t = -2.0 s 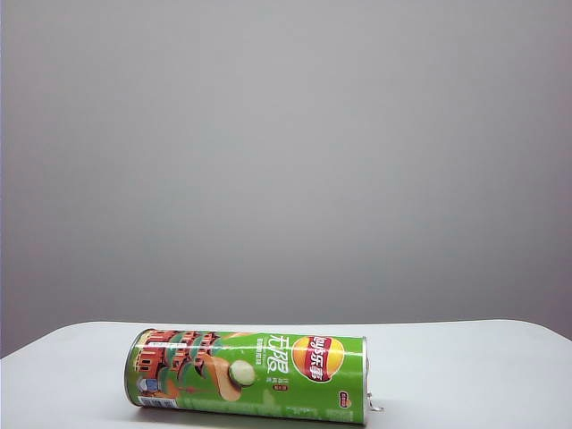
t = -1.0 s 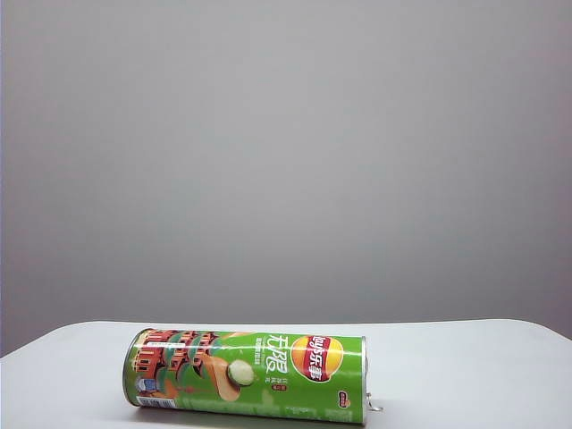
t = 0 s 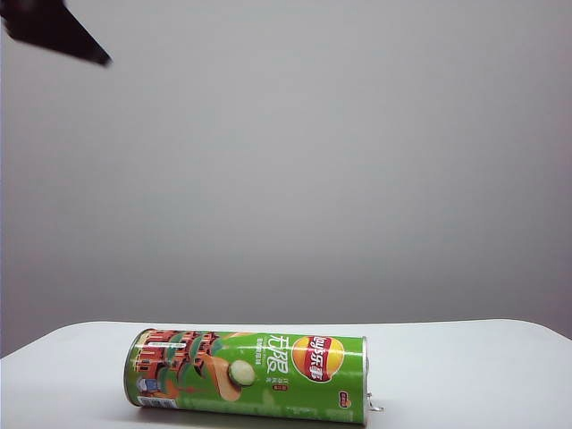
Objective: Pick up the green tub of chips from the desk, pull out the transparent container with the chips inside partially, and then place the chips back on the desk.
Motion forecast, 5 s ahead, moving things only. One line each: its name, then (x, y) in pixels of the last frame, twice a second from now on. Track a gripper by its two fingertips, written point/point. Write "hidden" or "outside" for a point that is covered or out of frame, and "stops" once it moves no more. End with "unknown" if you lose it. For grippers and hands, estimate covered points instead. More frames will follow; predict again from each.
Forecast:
green Lay's chips tub: (247, 375) (247, 375) (247, 375) (247, 375) (247, 375) (247, 375) (247, 375) (246, 375) (250, 369) (251, 329) (256, 221)
robot's left gripper: (104, 65)/(108, 69) (187, 184)/(182, 193) (225, 162)/(220, 179) (239, 224)/(235, 241) (235, 287)/(215, 334) (230, 324)/(212, 368) (249, 354)/(230, 410) (239, 370)/(223, 426) (233, 361)/(221, 402) (229, 347)/(217, 384) (240, 221)/(238, 247)
robot's right gripper: outside (559, 87)/(560, 87) outside (553, 144)/(553, 145) (550, 148)/(551, 148) (534, 215)/(535, 216) (523, 224)/(524, 225) (520, 222)/(521, 222) (510, 213)/(511, 214) (506, 210)/(507, 210) (448, 143)/(453, 166)

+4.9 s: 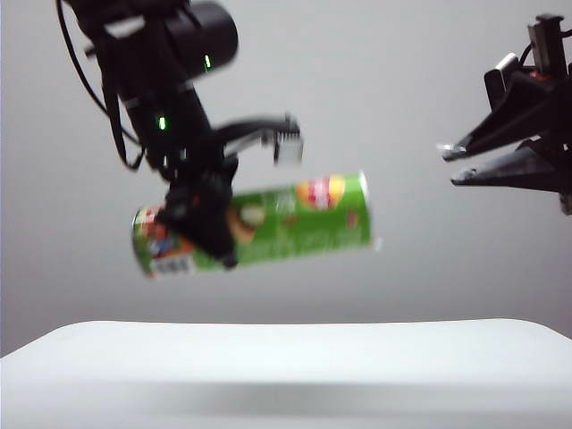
green Lay's chips tub: (253, 224) (280, 196) (294, 179) (297, 177) (237, 199) (224, 209) (194, 265) (197, 334) (200, 370) (201, 377) (202, 379)
transparent tray of chips: hidden hidden hidden hidden (322, 184) (312, 194) (268, 251) (265, 332) (265, 364) (260, 366) (259, 367)
robot's left gripper: (234, 240)/(229, 268) (270, 201)/(268, 222) (272, 205)/(271, 226) (263, 207)/(263, 227) (212, 224)/(208, 241) (208, 233)/(202, 248) (179, 281)/(177, 292) (172, 368)/(172, 387) (175, 372)/(183, 406) (148, 384)/(153, 427) (141, 235)/(160, 262)
robot's right gripper: (451, 151)/(457, 174) (412, 109)/(414, 135) (389, 127)/(390, 130) (407, 128)/(407, 130) (436, 131)/(436, 134) (428, 87)/(440, 161) (452, 94)/(483, 148) (451, 80)/(477, 144) (451, 83)/(479, 146) (450, 75)/(476, 145) (462, 88)/(498, 154)

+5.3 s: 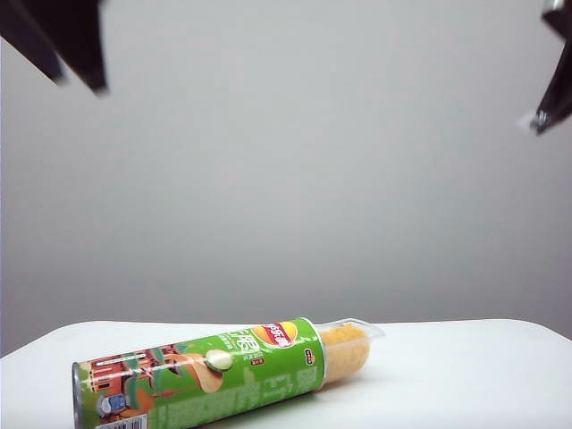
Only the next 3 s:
robot's left gripper: (61, 83)/(101, 97) outside outside outside outside outside outside
robot's right gripper: (539, 124)/outside outside outside outside outside outside outside

